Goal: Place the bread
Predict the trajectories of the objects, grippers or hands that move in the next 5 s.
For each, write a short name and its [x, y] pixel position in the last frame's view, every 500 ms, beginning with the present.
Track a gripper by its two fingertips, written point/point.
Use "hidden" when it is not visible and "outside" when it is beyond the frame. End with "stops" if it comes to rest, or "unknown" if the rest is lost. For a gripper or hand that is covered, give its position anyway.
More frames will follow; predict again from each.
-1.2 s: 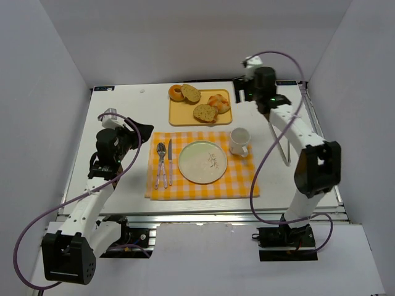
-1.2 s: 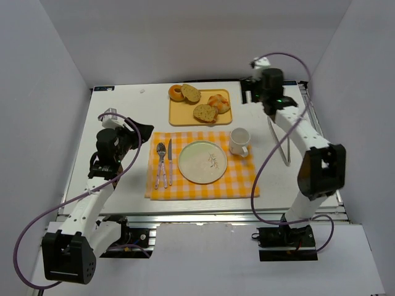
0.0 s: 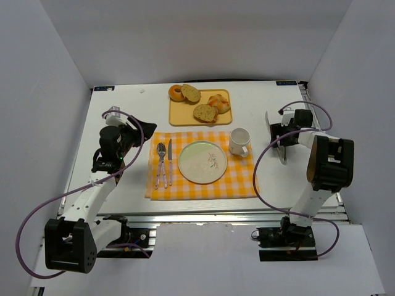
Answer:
metal tongs: [278, 137] [277, 133] [257, 98] [222, 95] [213, 101] [206, 107] [205, 107] [205, 104] [205, 106] [206, 107] [206, 118]
seeded bread slice: [191, 93] [191, 93] [191, 93] [191, 93] [191, 93] [191, 93] [189, 92] [188, 88] [189, 90] [189, 91] [186, 106]
robot's right gripper: [272, 144]/[286, 142] [278, 140]/[280, 139] [259, 99]/[265, 96] [222, 102]/[227, 97] [209, 111]/[214, 105] [207, 114]/[212, 107] [206, 112]/[210, 106] [204, 110]/[208, 104] [207, 111]/[208, 108] [209, 109]/[211, 107] [216, 126]/[217, 123]

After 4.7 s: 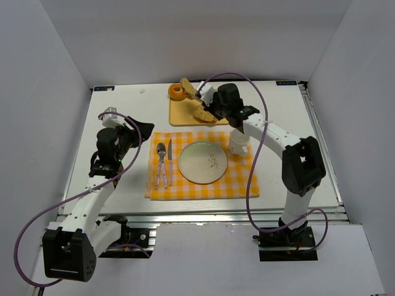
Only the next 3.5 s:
metal tongs: [205, 104] [207, 130] [219, 163] [221, 171] [229, 151] [278, 115] [278, 129] [278, 139]
seeded bread slice: [188, 88] [185, 123] [197, 158] [197, 167] stops
robot's right gripper: [211, 110]/[213, 107] [223, 139]/[224, 136] [238, 168]/[238, 165] [240, 176]/[240, 167] [234, 152]/[235, 150] [281, 121]/[283, 121] [274, 143]/[288, 143] [278, 134]/[297, 133]

